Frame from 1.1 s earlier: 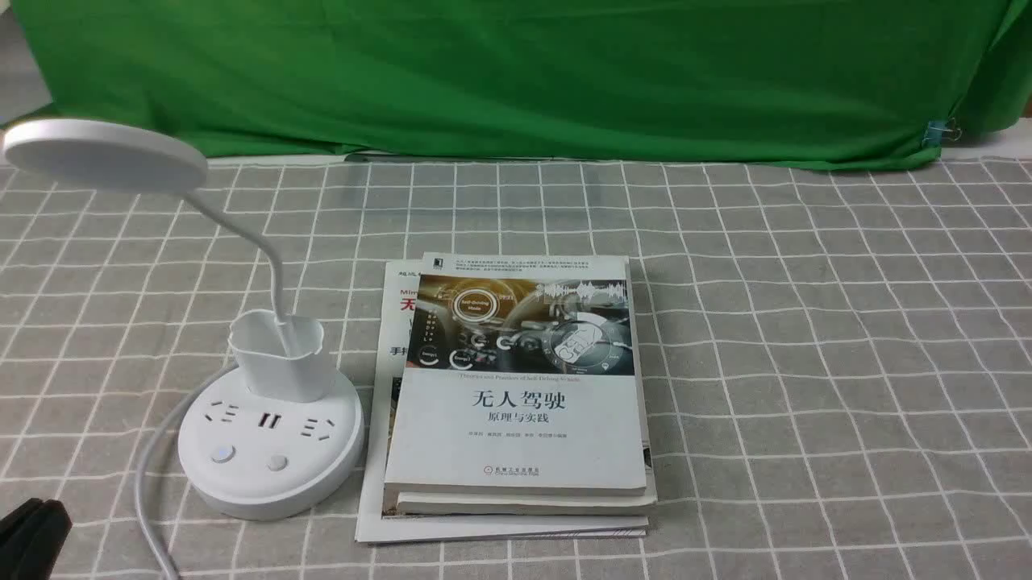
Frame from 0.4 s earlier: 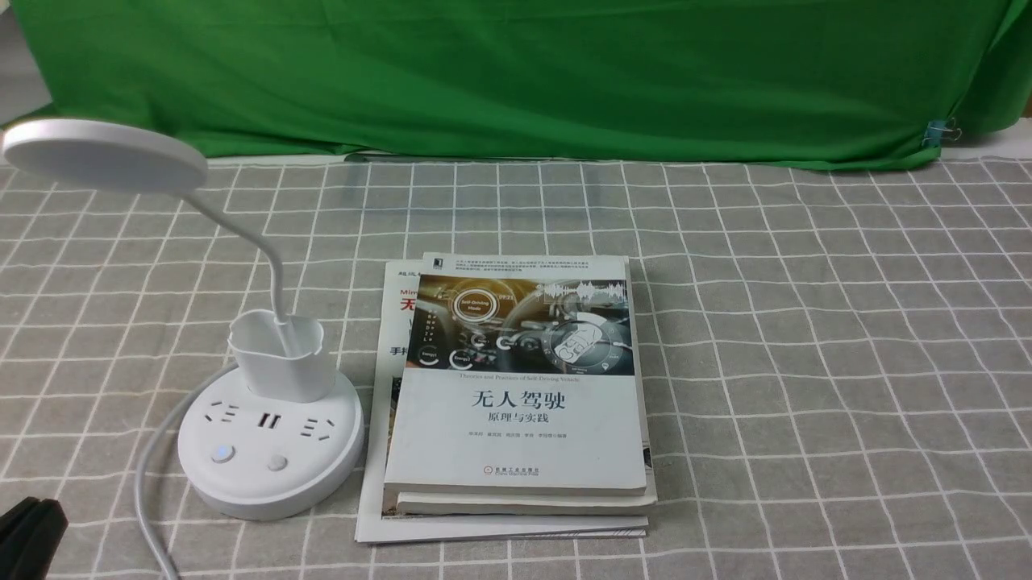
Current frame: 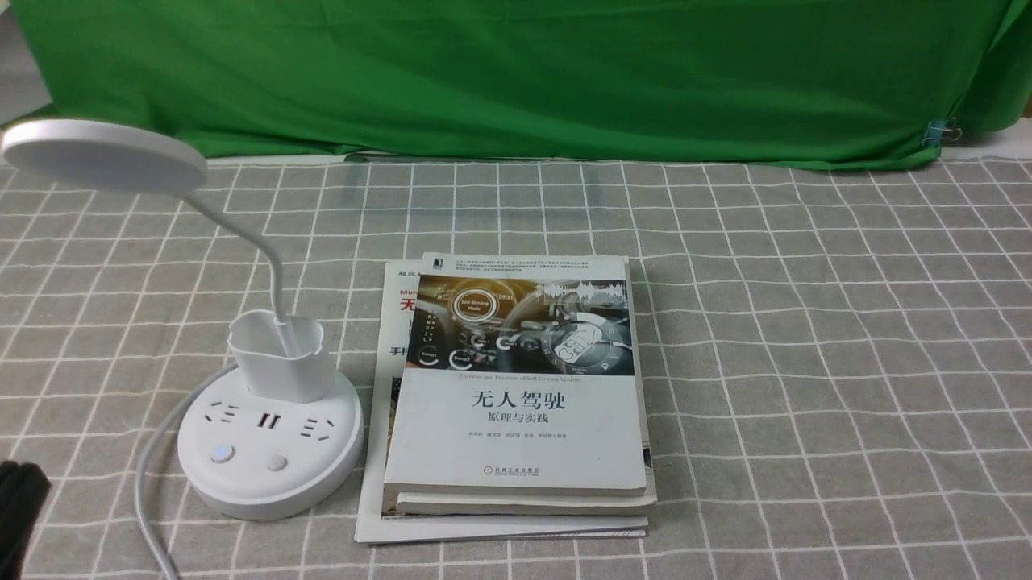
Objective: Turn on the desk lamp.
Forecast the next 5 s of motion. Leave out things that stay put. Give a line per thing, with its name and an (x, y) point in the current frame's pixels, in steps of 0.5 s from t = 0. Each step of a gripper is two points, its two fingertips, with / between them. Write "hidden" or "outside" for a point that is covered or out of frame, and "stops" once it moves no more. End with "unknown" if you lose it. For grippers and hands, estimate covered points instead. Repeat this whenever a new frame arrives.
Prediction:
robot's left gripper: (22, 481)/(26, 481) outside outside (197, 397)/(199, 396) (264, 452)/(266, 453) (282, 442)/(284, 443) (292, 446)/(295, 446) (216, 451)/(219, 451) (139, 431)/(142, 431) (127, 423)/(131, 424) (55, 524)/(59, 524)

